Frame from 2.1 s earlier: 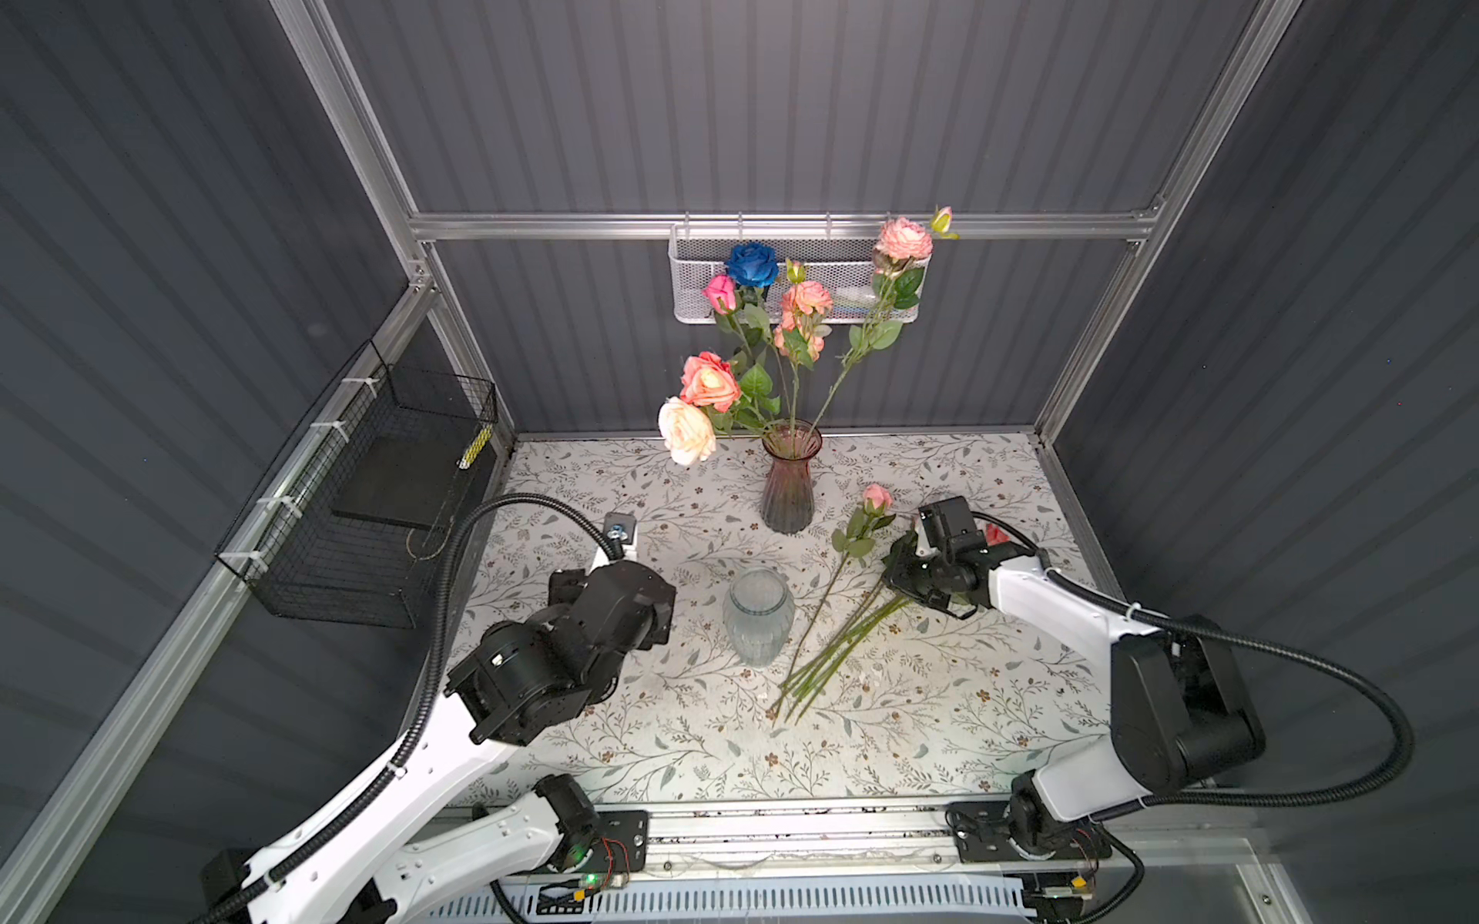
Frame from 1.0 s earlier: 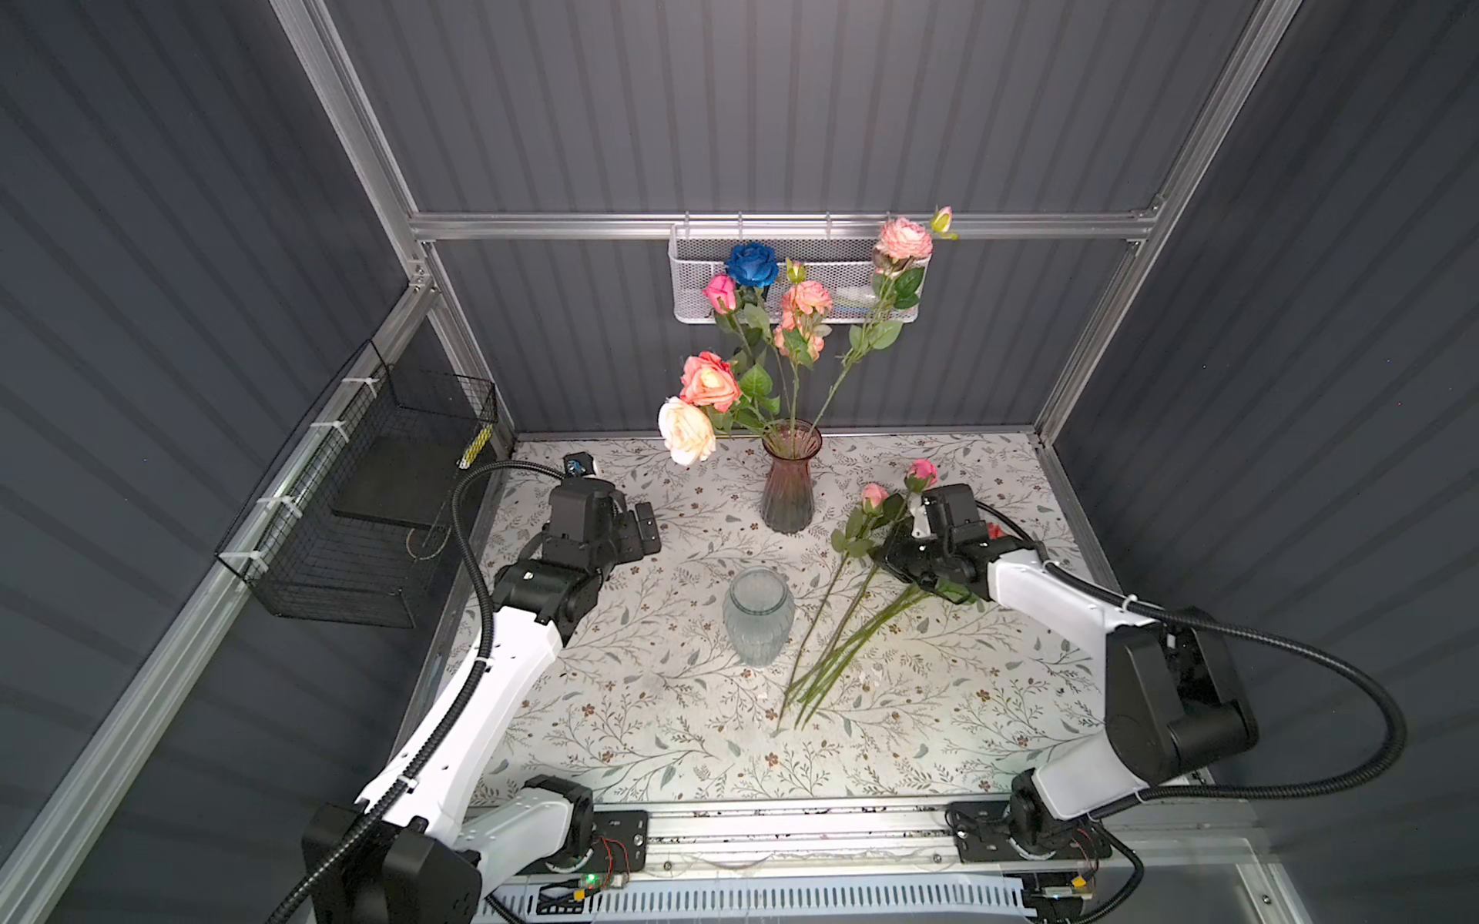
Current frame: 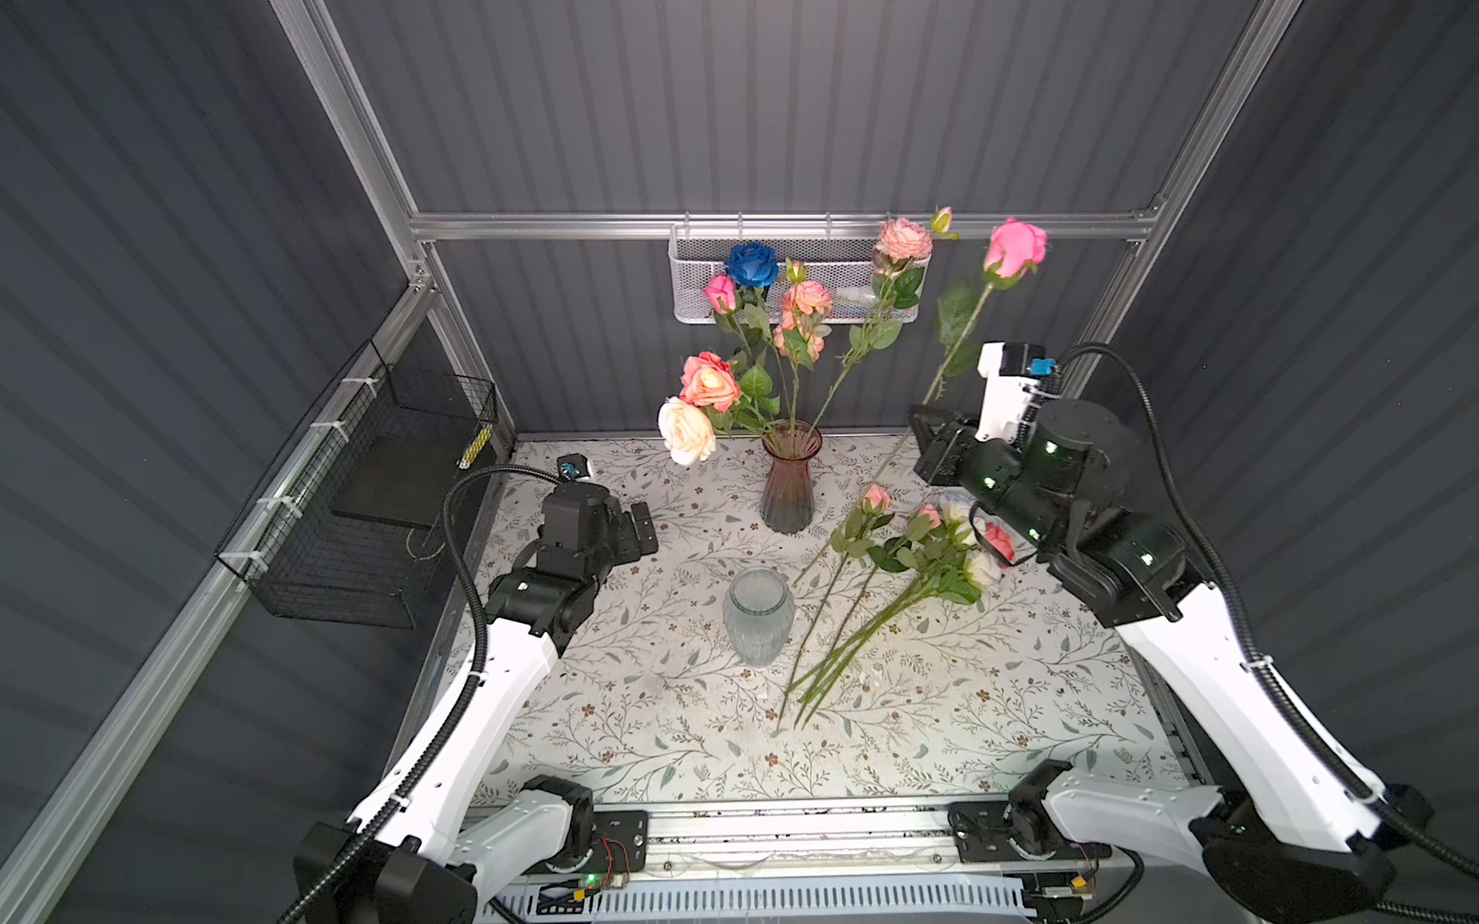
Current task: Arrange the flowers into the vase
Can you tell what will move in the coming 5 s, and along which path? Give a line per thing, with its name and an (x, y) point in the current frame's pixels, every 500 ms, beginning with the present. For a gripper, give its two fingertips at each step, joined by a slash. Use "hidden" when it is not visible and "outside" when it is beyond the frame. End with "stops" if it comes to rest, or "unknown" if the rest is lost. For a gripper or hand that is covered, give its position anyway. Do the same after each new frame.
bright pink rose: (936, 377) (834, 409) (824, 453) (813, 494) stops
pale pink rose: (839, 573) (839, 573) (839, 573) (839, 573) (839, 573) (839, 573) (839, 573) (839, 573) (842, 570) (853, 557) (906, 511)
robot's left gripper: (579, 525)/(642, 511) (580, 527)/(643, 514) (582, 527)/(645, 514) (584, 527)/(647, 515) (591, 528)/(653, 516) (630, 523)/(686, 518) (641, 540)/(695, 532) (636, 538)/(691, 529) stops
robot's right gripper: (911, 410)/(913, 410) (823, 443)/(825, 442) (775, 528)/(790, 525) (795, 532)/(823, 527) (857, 551)/(892, 546) (894, 569)/(931, 580) (853, 542)/(872, 552) (833, 562)/(848, 571) (833, 573)/(839, 575) (848, 568)/(850, 569) (894, 529)/(895, 530)

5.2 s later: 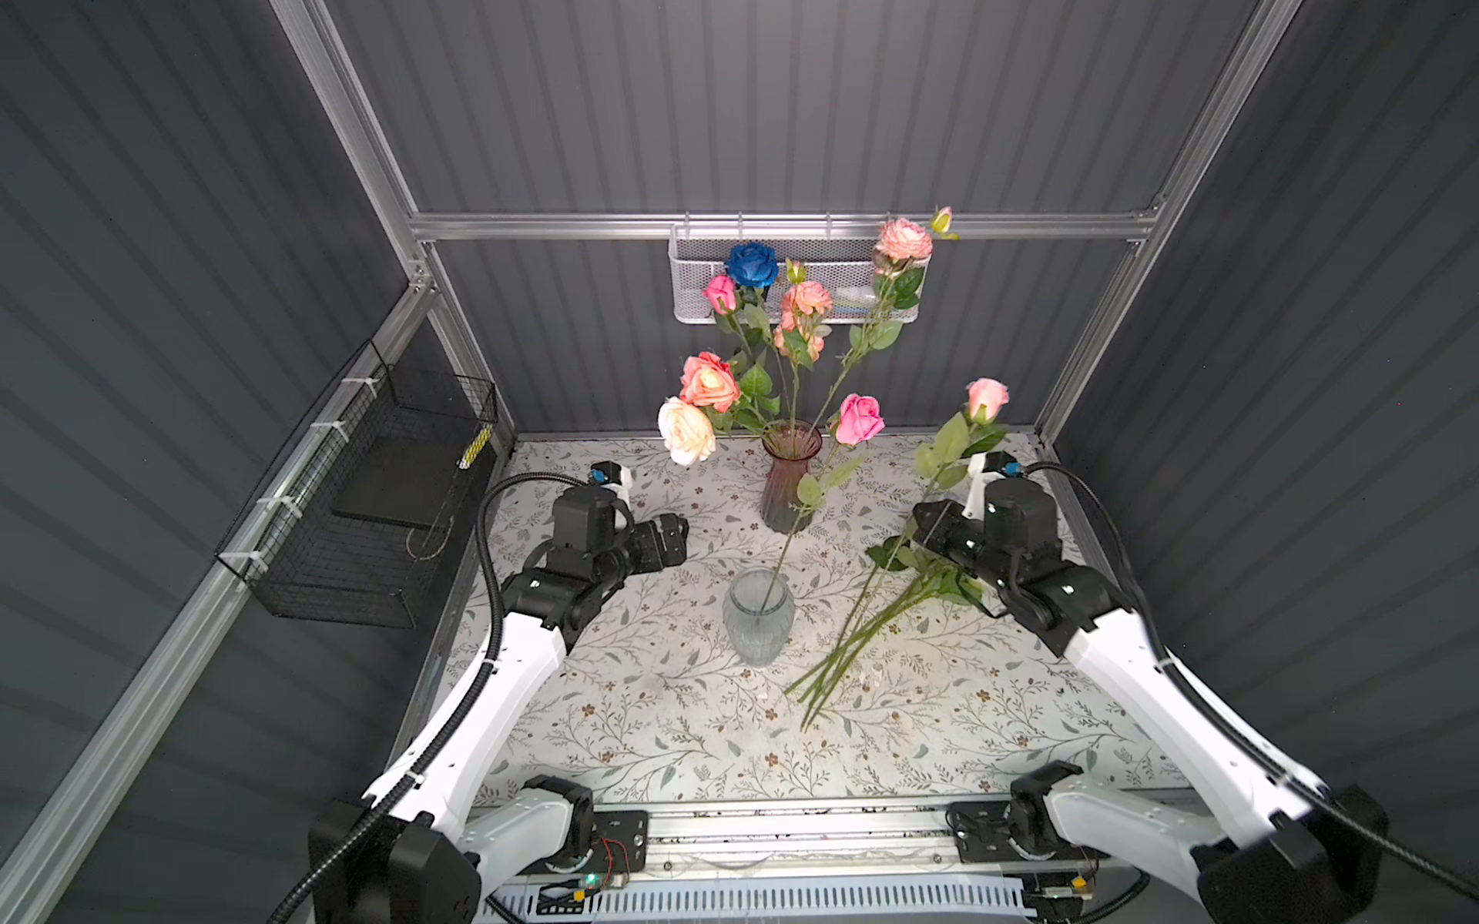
pale pink rose: (929, 492) (1005, 444) (947, 388) (869, 400) (802, 420) (778, 477) (784, 484) stops
robot's left gripper: (629, 533)/(685, 524) (608, 529)/(667, 517) (608, 540)/(666, 525) (611, 541)/(668, 526) (611, 539)/(669, 524) (612, 540)/(670, 525) (618, 540)/(675, 527) (623, 532)/(680, 523) (609, 521)/(665, 499) (591, 504)/(646, 480) (613, 519)/(663, 493)
robot's right gripper: (917, 508)/(918, 509) (965, 474)/(966, 474) (909, 436)/(910, 436) (869, 402)/(870, 402) (783, 473)/(784, 472) (765, 522)/(781, 515) (782, 511)/(813, 501) (926, 493)/(952, 494) (877, 557)/(897, 566) (873, 566)/(896, 576) (868, 571)/(883, 577)

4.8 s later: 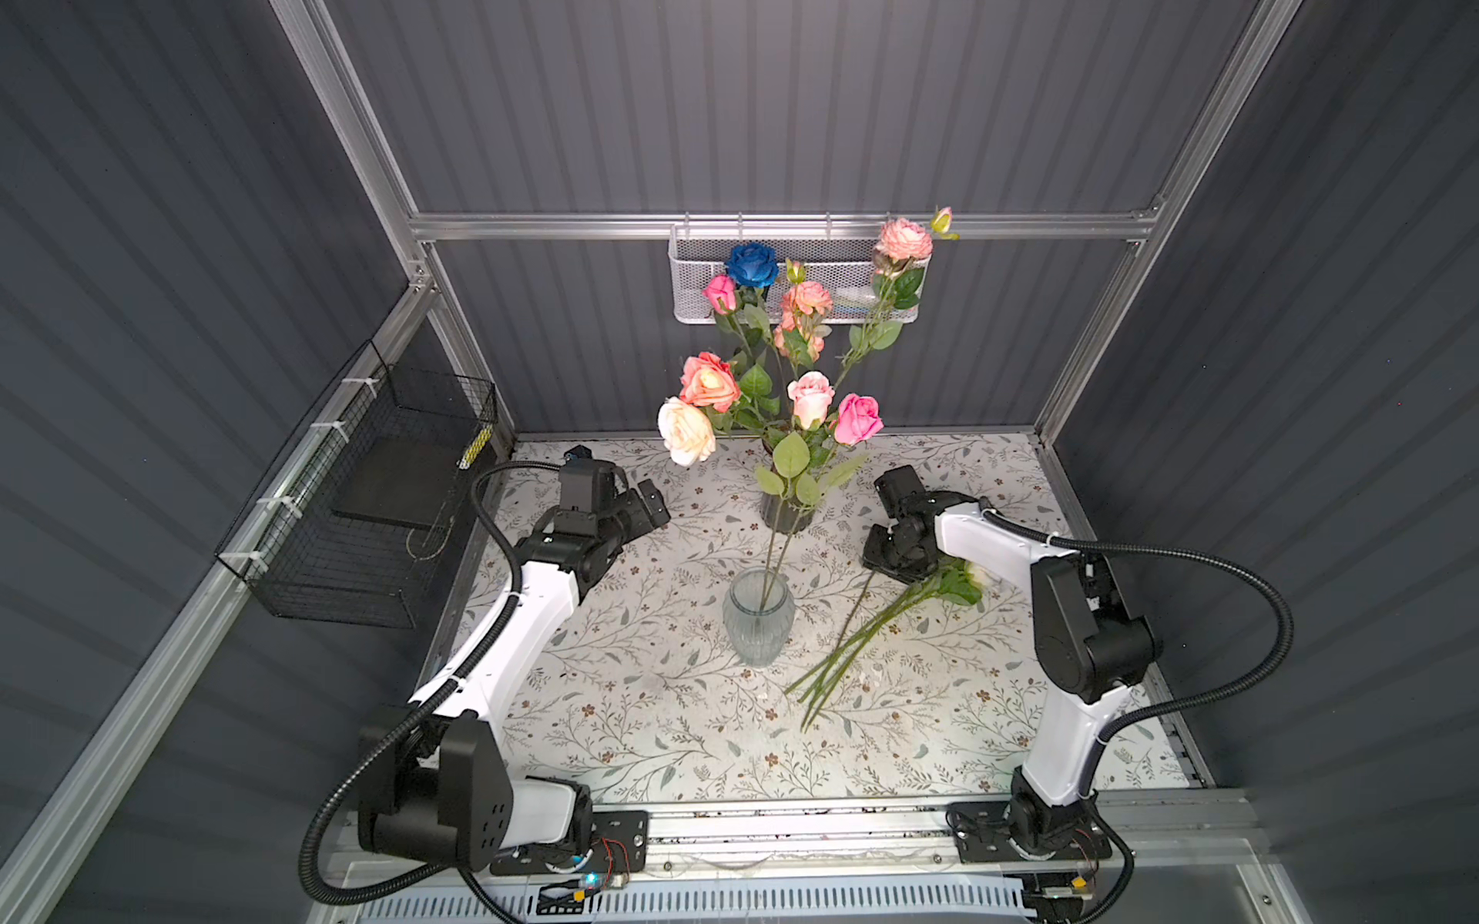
pale pink rose: (878, 577) (904, 541) (931, 505) (957, 469) (918, 400) (842, 370) (791, 412) (759, 465) (751, 480) stops
robot's left gripper: (608, 521)/(659, 495) (617, 517)/(666, 491) (617, 516)/(666, 490) (633, 519)/(678, 494) (632, 561)/(675, 537) (649, 645)/(680, 613) (656, 648)/(685, 614) (658, 647)/(688, 613) (661, 609)/(693, 577) (656, 595)/(688, 566) (662, 619)/(690, 586)
robot's right gripper: (867, 564)/(887, 573) (873, 575)/(876, 577) (878, 520)/(879, 521) (938, 472)/(940, 473) (890, 418)/(892, 418) (805, 393)/(807, 392) (775, 404)/(777, 403) (742, 512)/(755, 506) (760, 533)/(794, 518) (933, 554)/(944, 555) (912, 593)/(926, 603)

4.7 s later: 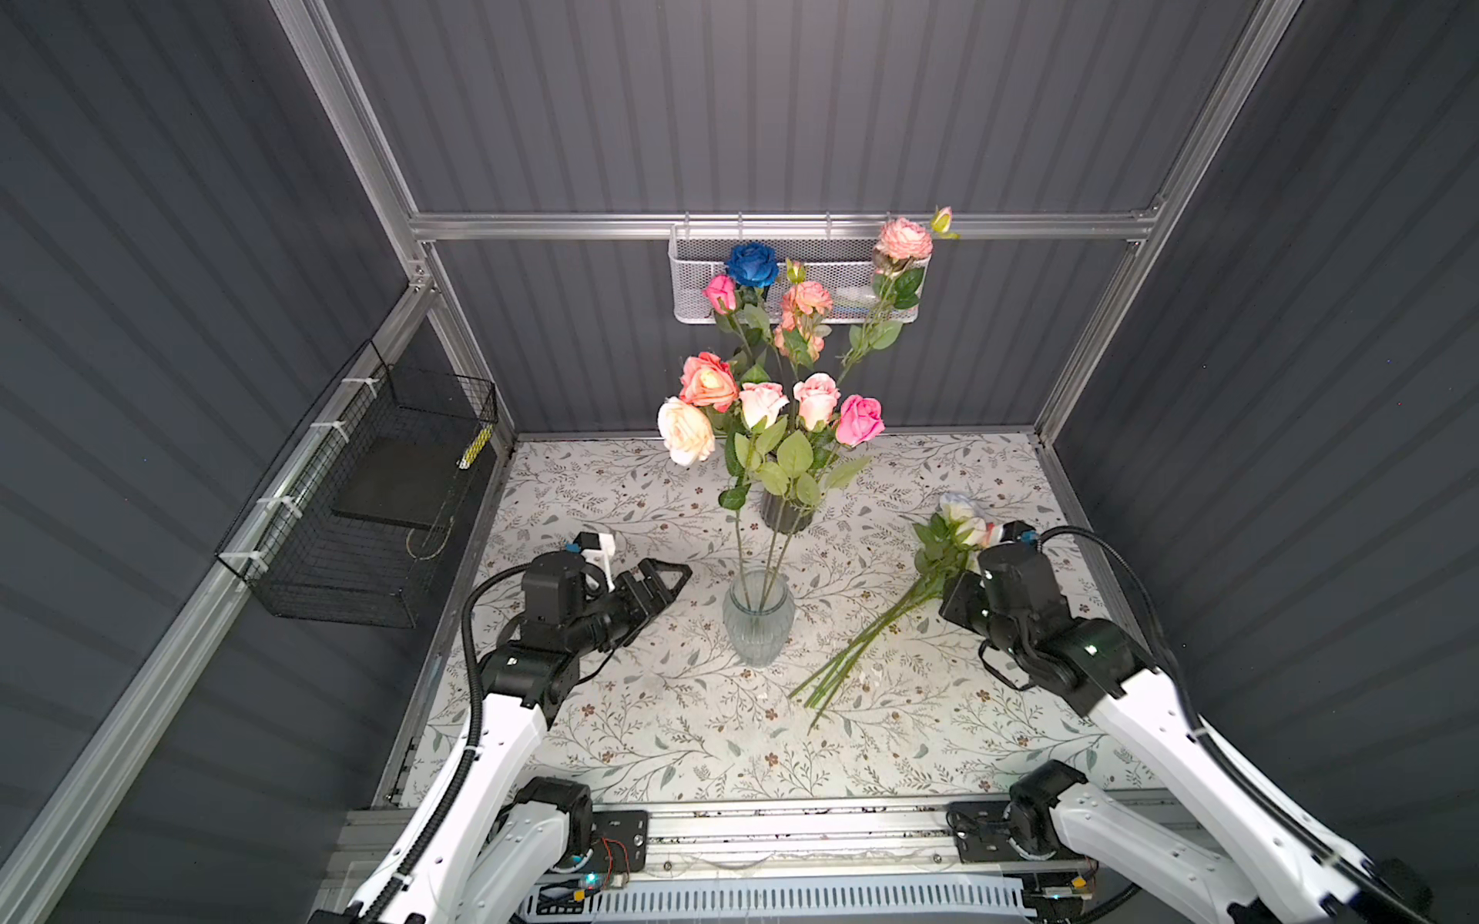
white rosebud: (910, 603) (910, 603) (913, 593) (917, 578) (915, 579) (902, 607) (893, 624) (890, 623) (888, 613) (889, 586) (943, 494)
robot's right gripper: (945, 584)/(955, 588) (906, 587)/(919, 597) (901, 591)/(911, 600) (905, 582)/(908, 584) (923, 550)/(925, 552) (913, 592)/(930, 604) (894, 634)/(907, 642) (874, 634)/(883, 639) (869, 634)/(880, 640) (875, 628)/(877, 629) (904, 544)/(906, 545)

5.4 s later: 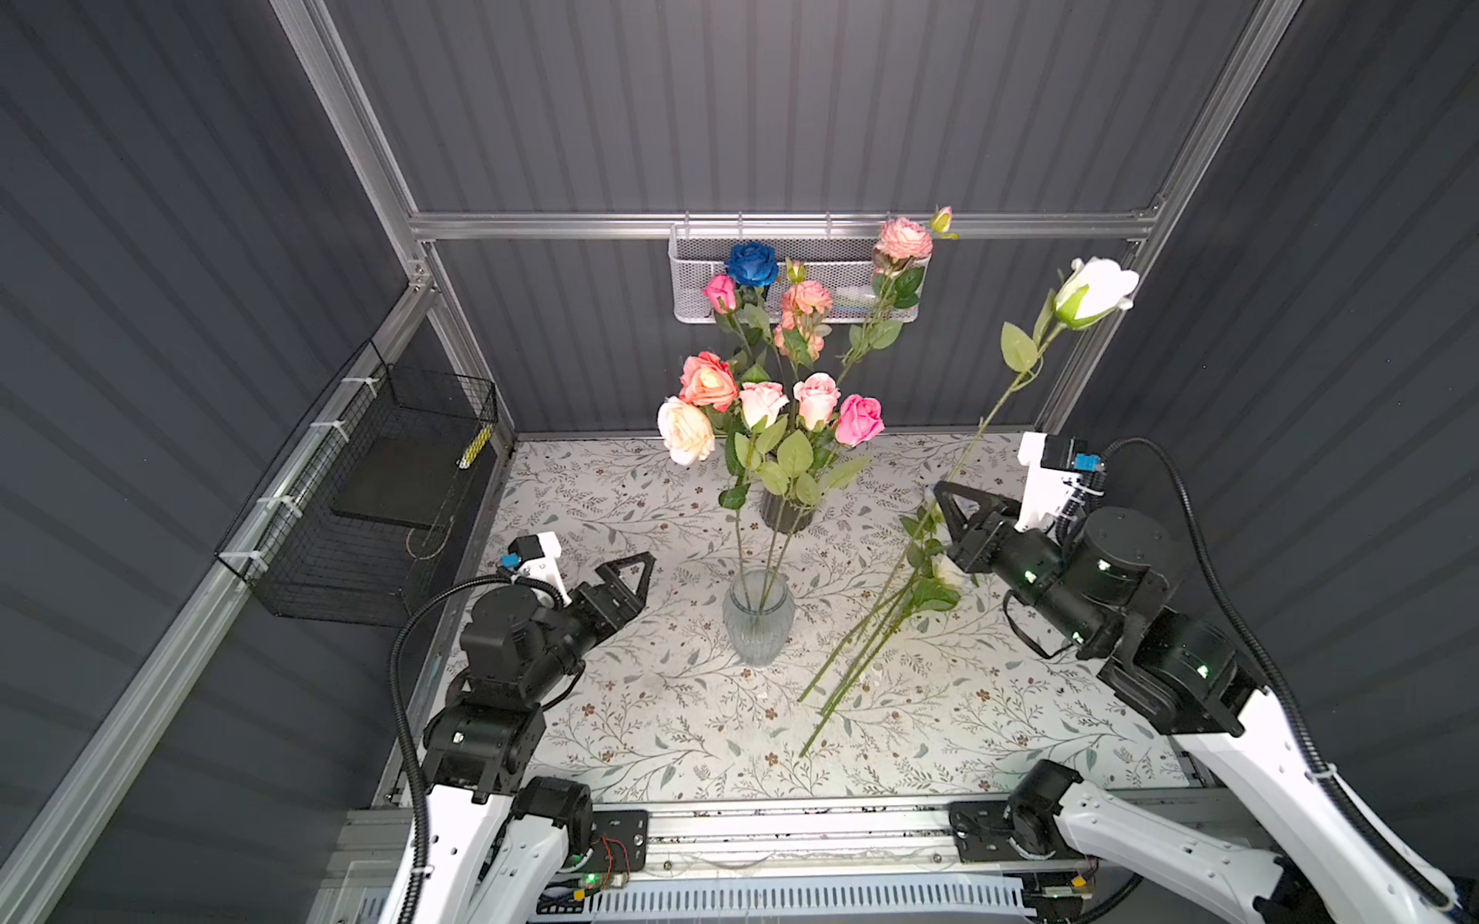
white rosebud: (1014, 386) (881, 355) (814, 409) (778, 478) stops
large white rose: (904, 624) (904, 624) (904, 624) (904, 624) (904, 624) (904, 624) (902, 622) (912, 640) (943, 606) (929, 532) (886, 445)
robot's left gripper: (615, 586)/(651, 558) (595, 605)/(632, 574) (594, 612)/(631, 581) (602, 615)/(638, 582) (628, 607)/(657, 579) (648, 640)/(673, 609) (649, 646)/(674, 614) (649, 644)/(675, 613) (658, 600)/(688, 584) (672, 545)/(700, 559) (693, 521)/(728, 532)
robot's right gripper: (936, 486)/(938, 486) (832, 443)/(833, 442) (761, 484)/(771, 480) (761, 527)/(779, 519) (897, 555)/(909, 556) (884, 636)/(899, 641) (875, 639)/(889, 644) (902, 648)/(903, 649) (934, 612)/(935, 613) (935, 555)/(937, 555) (870, 475)/(871, 475)

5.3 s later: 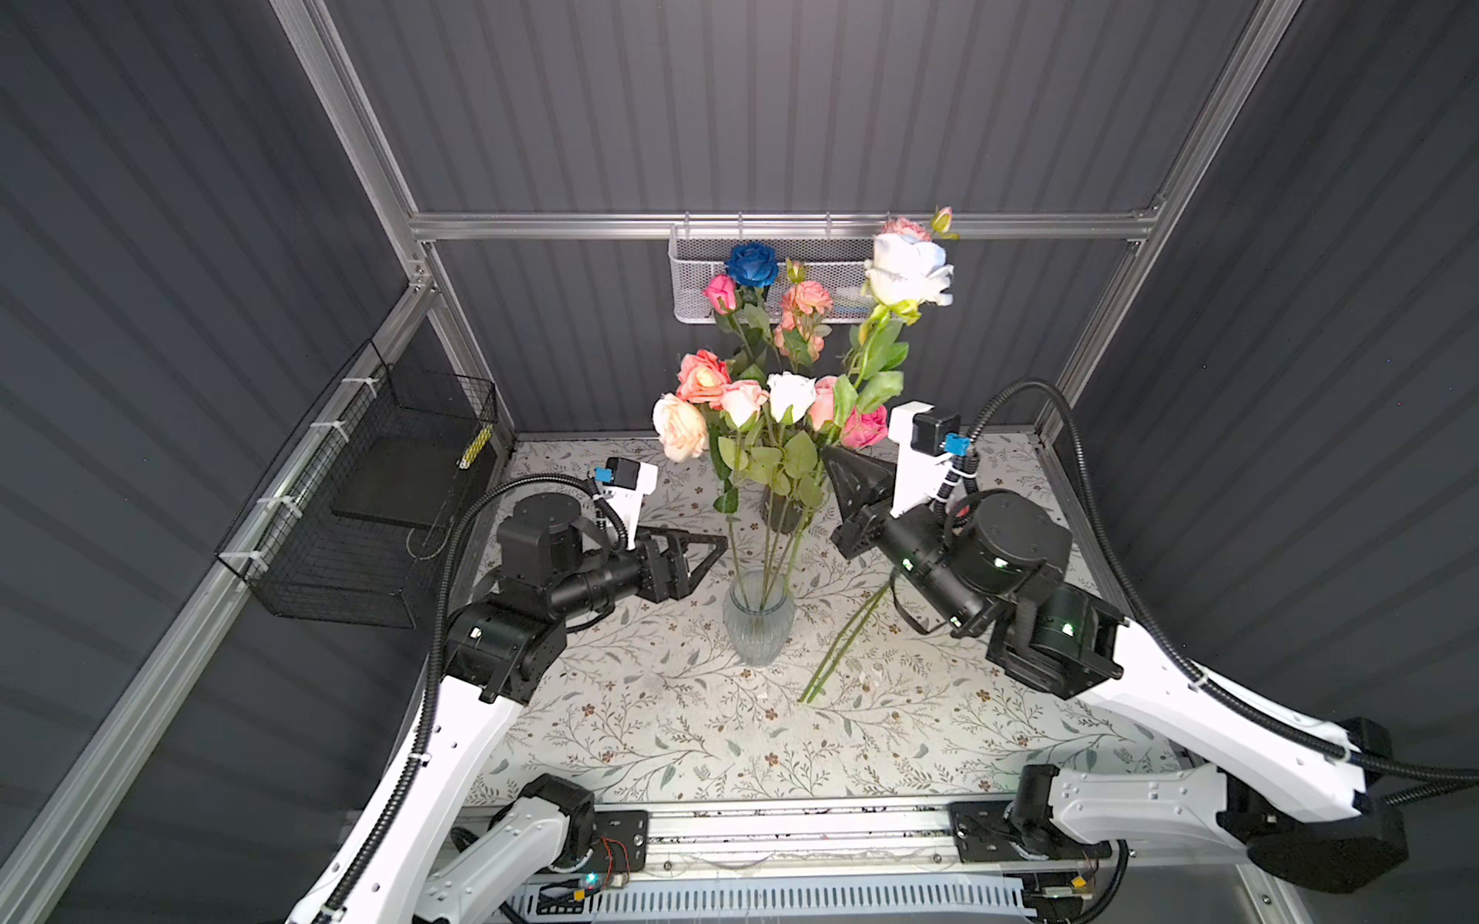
large white rose: (860, 393) (795, 417) (758, 466) (751, 492) stops
robot's left gripper: (690, 536)/(725, 544) (674, 553)/(711, 561) (673, 571)/(711, 578) (673, 582)/(712, 586) (611, 625)/(651, 601) (623, 637)/(662, 608) stops
robot's right gripper: (826, 450)/(827, 450) (757, 477)/(758, 477) (753, 531)/(769, 523) (813, 540)/(836, 529) (942, 556)/(962, 564) (893, 577)/(912, 586) (900, 575)/(911, 581) (906, 562)/(906, 563) (899, 565)/(913, 572) (909, 574)/(912, 576) (912, 561)/(913, 562)

